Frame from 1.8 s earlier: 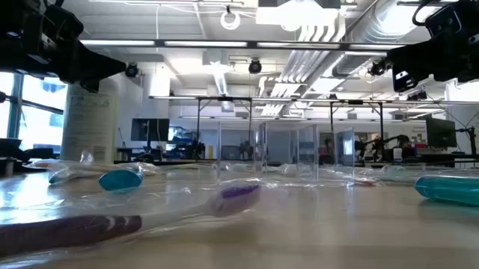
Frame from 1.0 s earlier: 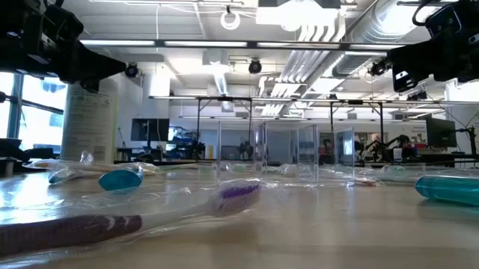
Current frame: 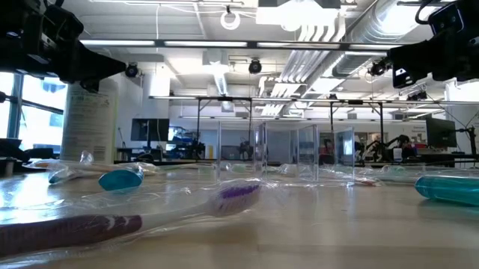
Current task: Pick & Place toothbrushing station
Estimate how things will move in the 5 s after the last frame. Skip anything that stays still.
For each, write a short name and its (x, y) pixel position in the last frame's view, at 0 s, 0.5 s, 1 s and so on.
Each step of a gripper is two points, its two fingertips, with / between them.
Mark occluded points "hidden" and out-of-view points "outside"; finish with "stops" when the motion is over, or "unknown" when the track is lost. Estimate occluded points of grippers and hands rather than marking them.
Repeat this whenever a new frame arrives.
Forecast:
robot's left gripper: (124, 73)/(124, 73) (123, 73)/(123, 73) (123, 71)/(123, 71) (125, 73)/(125, 73) (125, 72)/(125, 72) (125, 72)/(125, 72) (120, 72)/(120, 72) (119, 72)/(119, 72) (119, 72)/(119, 72) (117, 38)/(117, 38) (130, 10)/(122, 1)
robot's right gripper: (388, 55)/(388, 55) (394, 44)/(394, 44) (401, 31)/(401, 31) (365, 56)/(365, 56) (340, 80)/(351, 85) (324, 118)/(343, 124) (327, 156)/(346, 160) (331, 173)/(351, 175) (341, 176)/(346, 176) (343, 140)/(348, 139) (310, 56)/(312, 59)

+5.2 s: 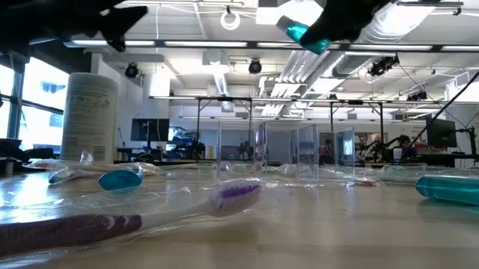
small teal mouthwash bottle: (303, 35) (284, 22) (282, 15) (274, 11) (276, 12) (276, 13) (271, 19) (276, 51) (284, 90) (277, 117) (274, 142)
robot's left gripper: (155, 9)/outside (244, 2)/outside (260, 6)/outside (271, 11)/outside (271, 0)/outside outside (270, 7)/outside (290, 23)/(288, 16) (288, 81)/(288, 77) (280, 103)/(280, 101) (279, 129)/(278, 128)
robot's right gripper: (299, 43)/(300, 46) (279, 34)/(280, 37) (277, 19)/(278, 23) (271, 19)/(272, 23) (272, 20)/(273, 24) (272, 19)/(273, 24) (304, 19)/(309, 45) (357, 78)/(375, 89) (367, 83)/(385, 91) (367, 80)/(385, 88) (366, 80)/(384, 88)

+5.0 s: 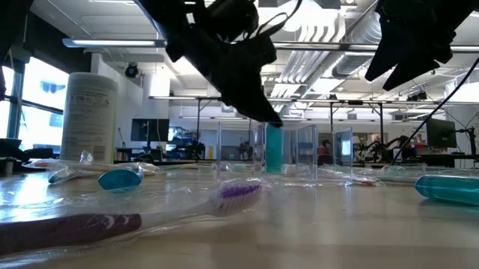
small teal mouthwash bottle: (274, 142) (281, 144) (281, 147) stops
wrapped green toothbrush: (428, 176) (428, 176) (428, 176) (428, 176) (428, 176) (428, 176) (428, 176) (428, 176) (428, 176) (427, 178) (429, 144)
robot's left gripper: (279, 129)/(278, 128) (286, 129)/(287, 128) (288, 130)/(288, 129) (288, 130)/(289, 128) (291, 127)/(292, 124) (292, 96)/(293, 91) (257, 69)/(254, 61) (249, 63)/(245, 53) (242, 66)/(237, 56) (234, 68)/(228, 56) (231, 72)/(225, 60)
robot's right gripper: (366, 80)/(384, 88) (365, 79)/(382, 87) (364, 78)/(382, 87) (364, 78)/(382, 87) (364, 78)/(382, 87) (362, 77)/(379, 85) (401, 124)/(409, 125) (403, 169)/(408, 158) (414, 195)/(422, 183) (423, 193)/(424, 193) (440, 158)/(440, 157)

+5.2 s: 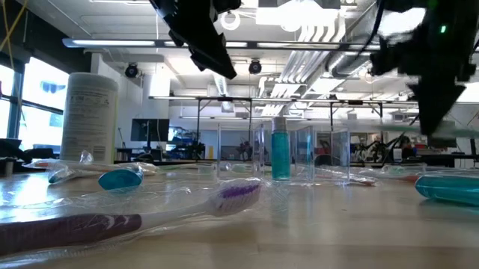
wrapped green toothbrush: (430, 131) (357, 36) (332, 3) (327, 7) (323, 15) (292, 30) (241, 51) (242, 90) (246, 112) (248, 120) (250, 121)
robot's left gripper: (232, 79)/(227, 67) (268, 45)/(265, 30) outside outside outside outside (248, 23)/(248, 22) (252, 65)/(252, 65) (259, 87)/(259, 86) (260, 97)/(260, 96) (257, 96)/(257, 93)
robot's right gripper: (423, 132)/(424, 132) (335, 11)/(336, 12) outside (318, 8)/(318, 9) (316, 18)/(316, 18) (320, 12)/(321, 17) (328, 2)/(328, 15) (329, 6)/(329, 17) stops

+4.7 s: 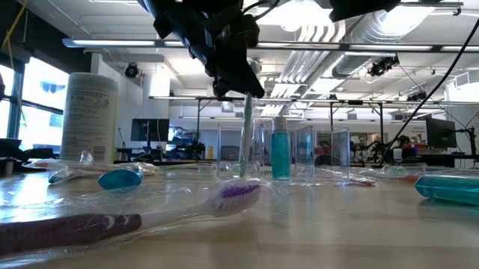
wrapped pink toothbrush: (410, 176) (410, 176) (410, 176) (410, 176) (410, 176) (410, 176) (410, 176) (410, 176) (412, 169) (414, 161) (417, 104)
robot's left gripper: (259, 97)/(259, 96) (257, 97)/(259, 90) (251, 81)/(253, 69) (213, 66)/(214, 55) (192, 28)/(189, 13) (187, 27)/(185, 13) (188, 27)/(185, 12) (188, 27)/(186, 12) (188, 27)/(186, 12) (188, 28)/(185, 13) (183, 36)/(181, 24)
robot's right gripper: (332, 8)/(332, 20) (332, 7)/(331, 19) (334, 8)/(333, 21) (405, 74)/(411, 77) (402, 105)/(411, 101) (387, 150)/(393, 147) (379, 169)/(387, 166) (383, 186)/(391, 183) (384, 186)/(384, 186) (381, 167)/(381, 167) (387, 105)/(387, 105)

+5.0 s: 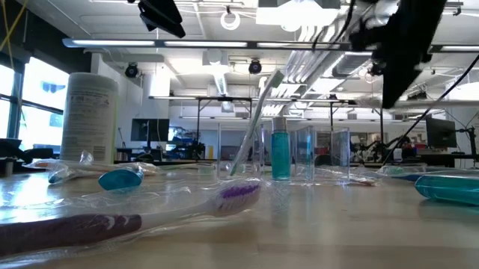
wrapped pink toothbrush: (417, 104) (396, 58) (362, 34) (338, 50) (317, 77) (304, 102) (306, 104) (299, 129) stops
robot's left gripper: (183, 36)/(181, 24) (189, 32)/(186, 21) (207, 32)/(202, 18) (210, 26)/(205, 10) outside (187, 24)/(181, 8) (189, 20)/(184, 2) (187, 22)/(180, 4) (165, 35)/(159, 12) (130, 98)/(141, 85) (107, 150)/(127, 142)
robot's right gripper: (387, 105)/(387, 105) (365, 37)/(365, 37) outside (330, 22)/(330, 22) (311, 46)/(311, 46) (292, 71)/(292, 71) (293, 71)/(292, 73) (292, 83)/(291, 89) (295, 70)/(291, 86) (303, 41)/(295, 58) (314, 25)/(303, 42)

